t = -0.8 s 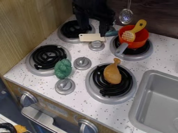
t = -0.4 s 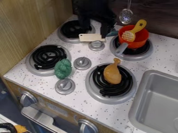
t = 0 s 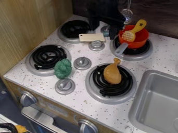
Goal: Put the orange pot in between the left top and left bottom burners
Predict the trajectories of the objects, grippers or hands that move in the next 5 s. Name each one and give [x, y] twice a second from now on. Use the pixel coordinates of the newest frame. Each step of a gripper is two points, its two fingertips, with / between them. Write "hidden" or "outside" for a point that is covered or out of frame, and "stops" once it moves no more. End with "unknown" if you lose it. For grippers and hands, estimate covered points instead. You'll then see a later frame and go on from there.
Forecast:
orange pot with grey handle: [133, 39] [133, 39] [133, 39] [133, 39] [133, 39] [133, 39] [131, 38] [128, 35] [123, 29] [105, 30] [88, 29]
yellow scrub brush: [134, 31] [134, 31] [134, 31] [134, 31] [134, 31] [135, 31] [135, 31] [130, 29] [124, 21] [107, 22] [91, 23]
black robot gripper: [93, 31]/[112, 39] [101, 34]/[118, 42] [105, 37]/[123, 45] [105, 42]/[123, 49] [106, 47]/[124, 54] [108, 51]/[124, 56] [110, 51]/[120, 55] [110, 50]/[119, 53] [105, 42]/[117, 45] [87, 42]/[99, 45] [70, 42]/[81, 45]

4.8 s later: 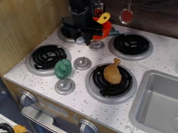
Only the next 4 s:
orange pot with grey handle: [95, 30] [79, 29] [68, 30] [64, 34] [64, 39] [64, 39] [65, 40] stops
yellow scrub brush: [97, 23] [81, 22] [70, 23] [66, 27] [66, 33] [67, 33] [68, 34] stops
black robot gripper: [76, 42]/[88, 45] [61, 41]/[72, 44] [50, 42]/[60, 45] [46, 48]/[56, 51] [46, 53]/[57, 55] [43, 53]/[56, 56] [40, 53]/[56, 56] [39, 47]/[58, 51] [45, 35]/[63, 40]

